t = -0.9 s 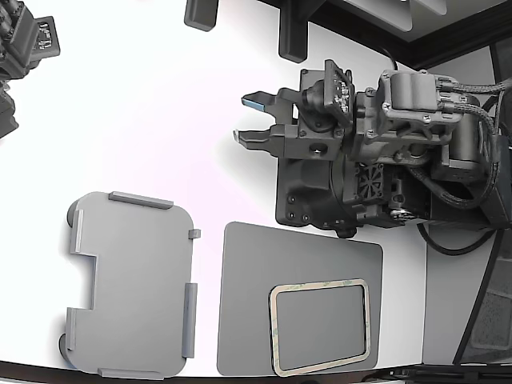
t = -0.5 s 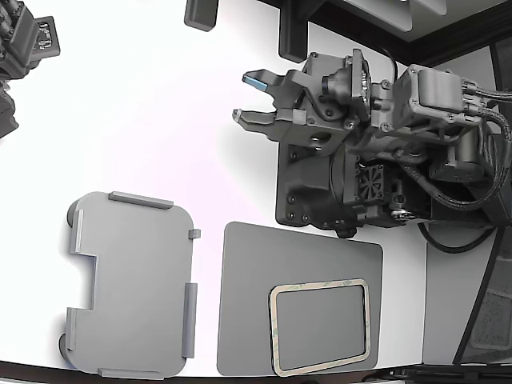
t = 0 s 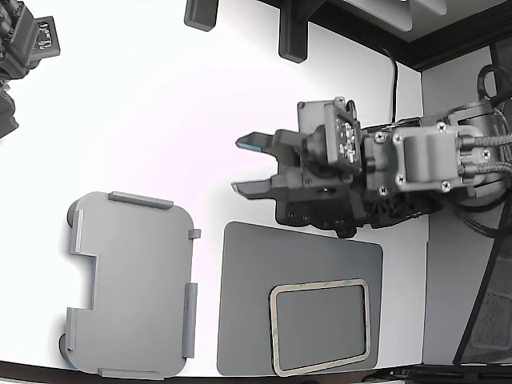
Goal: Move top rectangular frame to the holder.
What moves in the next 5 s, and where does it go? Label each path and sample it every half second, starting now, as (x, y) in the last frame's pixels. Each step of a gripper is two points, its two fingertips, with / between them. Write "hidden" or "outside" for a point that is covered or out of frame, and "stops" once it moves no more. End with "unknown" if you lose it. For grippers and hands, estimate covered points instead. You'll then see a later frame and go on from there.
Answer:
rectangular frame with beige tape: (321, 326) (321, 326) (321, 326) (321, 326) (321, 326) (321, 326) (321, 329) (311, 352) (249, 352) (171, 325) (140, 301)
right gripper: (236, 144)/(233, 186) (264, 203)/(265, 237) (293, 261)/(297, 288) (306, 281)/(312, 306) (310, 277)/(313, 301) (313, 281)/(315, 294) (313, 285)/(314, 292) (308, 300)/(305, 307) (267, 294)/(265, 302) (210, 282)/(210, 290) (184, 270)/(184, 277)

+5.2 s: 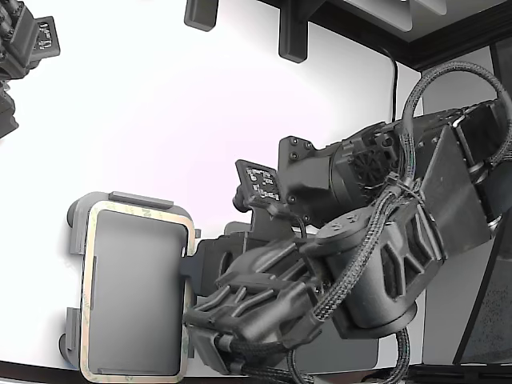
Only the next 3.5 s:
right gripper: (181, 262)/(180, 270) (182, 256)/(181, 263) (181, 252)/(180, 260) (179, 245)/(177, 254) (191, 194)/(183, 209) (245, 63)/(225, 89) (249, 82)/(239, 117) (246, 94)/(236, 129)

